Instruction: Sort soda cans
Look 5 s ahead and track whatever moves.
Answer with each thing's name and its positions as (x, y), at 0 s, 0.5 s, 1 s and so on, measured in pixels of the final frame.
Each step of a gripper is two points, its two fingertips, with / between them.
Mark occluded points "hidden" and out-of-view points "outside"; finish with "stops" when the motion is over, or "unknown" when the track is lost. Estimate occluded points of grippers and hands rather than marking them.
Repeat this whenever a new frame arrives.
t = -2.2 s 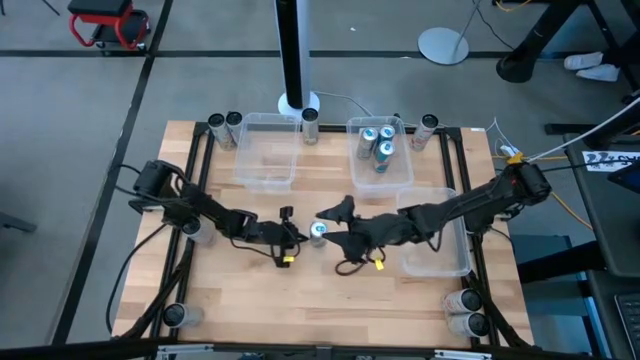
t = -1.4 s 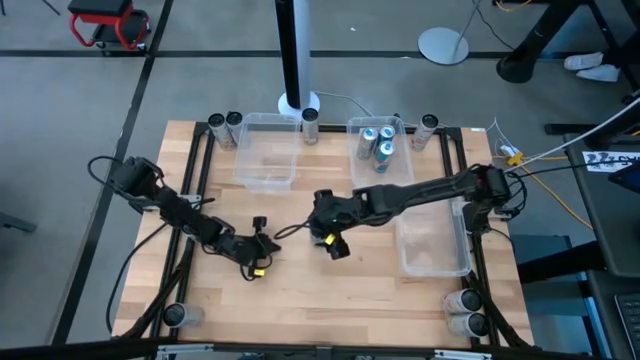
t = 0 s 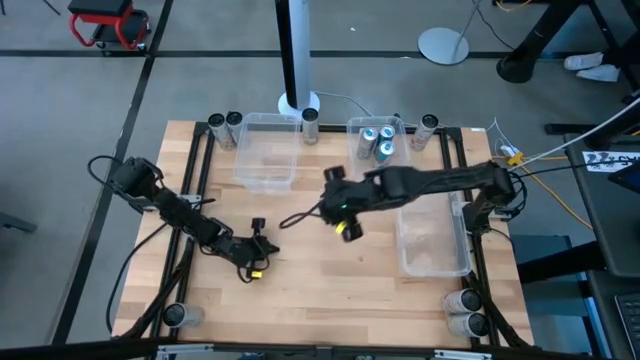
robot's right gripper: (327, 213)/(322, 196) (364, 157)/(362, 140) (362, 149)/(361, 134) (359, 153)/(358, 138) (361, 160)/(360, 144) (362, 158)/(361, 142) (360, 159)/(359, 143) (361, 160)/(360, 139) (365, 147)/(364, 122) (410, 139)/(410, 113) (430, 135)/(431, 111)

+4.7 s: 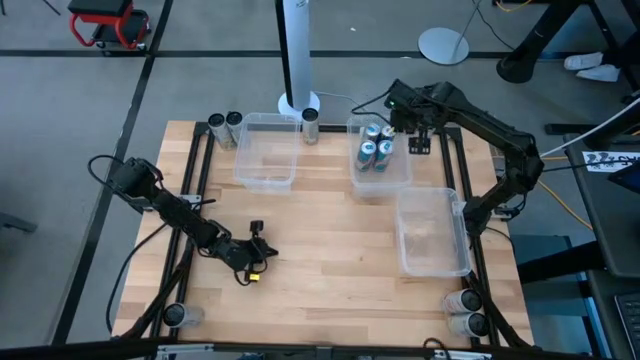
tall silver can with black end: (424, 132) (424, 132) (424, 132) (424, 132) (424, 132) (421, 132) (405, 143) (394, 165) (387, 206) (399, 263) (391, 245)
robot's left gripper: (277, 254)/(277, 255) (281, 247)/(281, 247) (283, 242)/(283, 242) (283, 242)/(283, 242) (283, 242)/(283, 242) (283, 242)/(283, 242) (283, 244)/(283, 244) stops
robot's right gripper: (418, 137)/(420, 113) (430, 133)/(431, 110) (430, 128)/(430, 106) (428, 136)/(427, 115) (428, 133)/(427, 119) (431, 136)/(429, 121) (423, 138)/(422, 120) (406, 166)/(401, 148) (404, 207)/(399, 187) (416, 261)/(413, 240) (418, 268)/(415, 247)

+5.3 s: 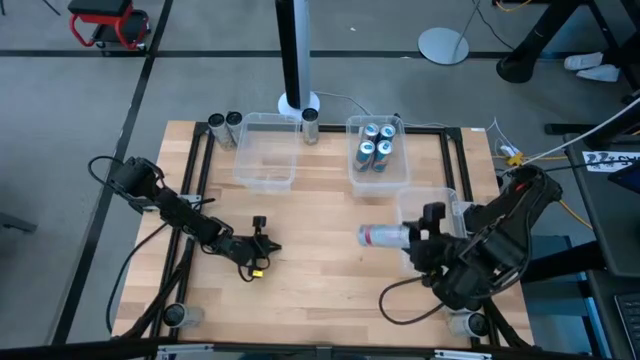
tall silver can with black end: (387, 236) (389, 206) (389, 187) (385, 192) hidden hidden hidden hidden hidden hidden (322, 210)
robot's right gripper: (404, 245)/(404, 225) (402, 200)/(398, 182) (404, 180)/(397, 162) (378, 211)/(368, 195) (348, 228)/(336, 217) (337, 222)/(322, 205) (334, 218)/(320, 203) (332, 214)/(319, 198) (331, 216)/(318, 201) (334, 216)/(321, 200) (372, 249)/(361, 229)

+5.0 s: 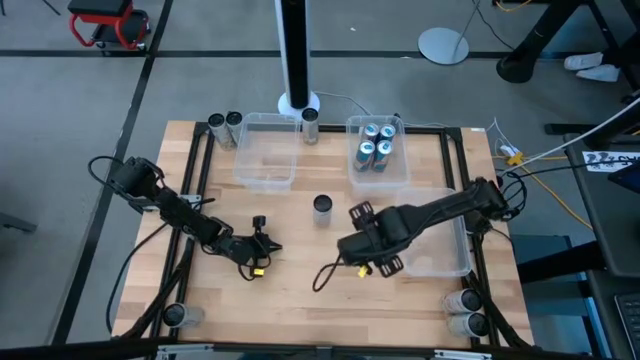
clear plastic bin: (432, 231) (432, 231) (429, 231) (424, 231) (414, 231) (403, 231) stops
robot's right gripper: (374, 249)/(363, 229) (396, 233)/(387, 213) (418, 234)/(410, 214) (398, 240)/(392, 221) (374, 236)/(371, 216) (369, 221)/(366, 200) (318, 204)/(313, 183) (319, 212)/(312, 192) (321, 217)/(315, 198) stops

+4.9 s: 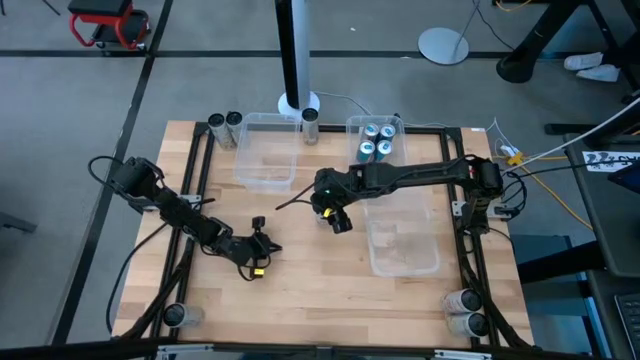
robot's right gripper: (323, 219)/(317, 200) (328, 218)/(322, 200) (327, 217)/(322, 202) (330, 204)/(325, 187) (366, 202)/(361, 183) (382, 212)/(379, 193) (408, 216)/(407, 197) (399, 222)/(398, 205) (396, 219)/(396, 199) (401, 219)/(398, 194) (388, 242)/(381, 214)

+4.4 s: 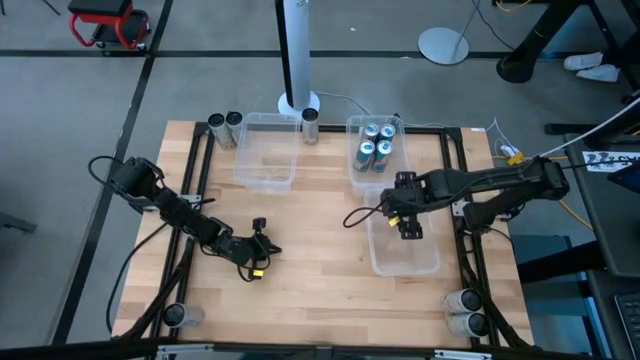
tall silver can with black end: (462, 301) (462, 301) (462, 301) (462, 301) hidden hidden hidden hidden hidden hidden (404, 291)
robot's right gripper: (398, 221)/(396, 197) (392, 230)/(387, 204) (411, 296)/(403, 267) (469, 303)/(469, 274) (463, 309)/(462, 280) (465, 313)/(463, 284) (472, 314)/(470, 285) (473, 311)/(470, 282) (471, 310)/(467, 285) (476, 310)/(472, 291) (425, 304)/(422, 283)

